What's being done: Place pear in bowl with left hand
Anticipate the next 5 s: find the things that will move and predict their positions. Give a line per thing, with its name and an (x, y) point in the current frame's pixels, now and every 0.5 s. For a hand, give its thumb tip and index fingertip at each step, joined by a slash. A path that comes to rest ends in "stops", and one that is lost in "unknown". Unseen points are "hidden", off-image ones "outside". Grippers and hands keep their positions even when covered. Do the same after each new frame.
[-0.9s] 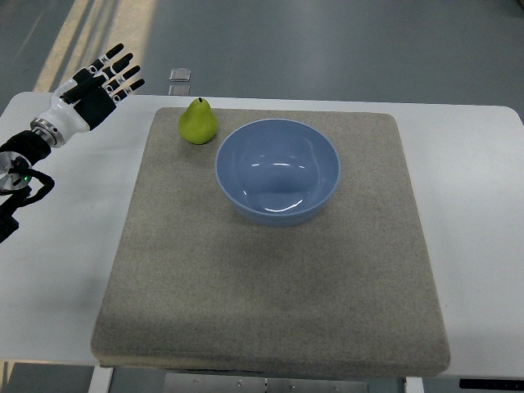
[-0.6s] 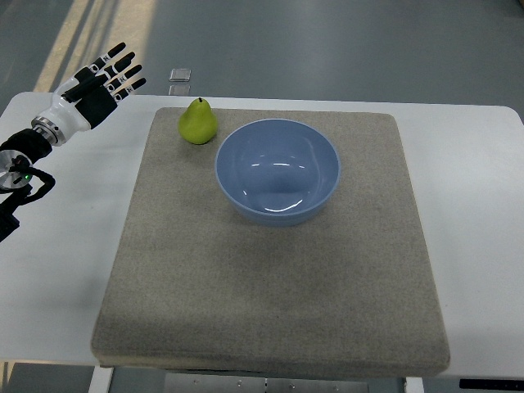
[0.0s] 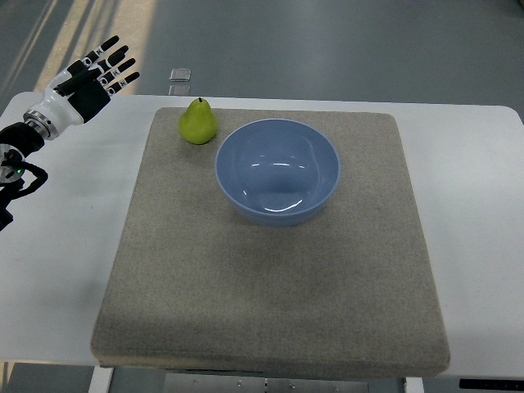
green pear: (197, 123) (197, 123) (197, 123) (197, 123) (197, 123) (197, 123) (197, 122) (197, 122) (199, 86) (226, 75) (283, 128)
black and white robot left hand: (124, 55)/(117, 38) (155, 68)/(147, 34) (179, 105)/(183, 54) (201, 120)/(215, 67) (205, 137)/(225, 86) (201, 147)/(222, 97) (202, 146)/(219, 103) (203, 145)/(216, 110) (207, 112)/(220, 76) (231, 105)/(252, 66) (281, 158)/(311, 121)

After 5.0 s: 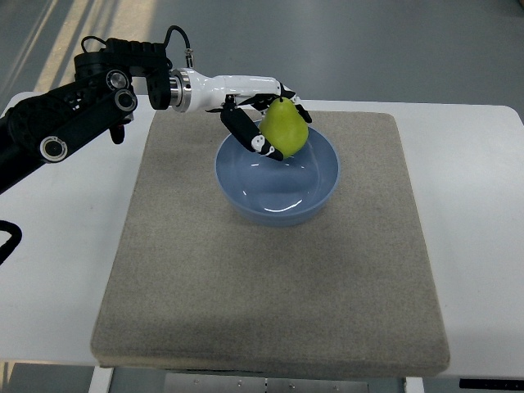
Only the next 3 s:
green pear: (283, 129) (286, 153) (270, 181) stops
black and white robot left hand: (282, 158)/(311, 121) (283, 180)/(315, 143) (293, 151)/(329, 86) (233, 66)/(243, 9) (205, 62)/(212, 17) (176, 58)/(181, 25) (148, 54)/(151, 33)

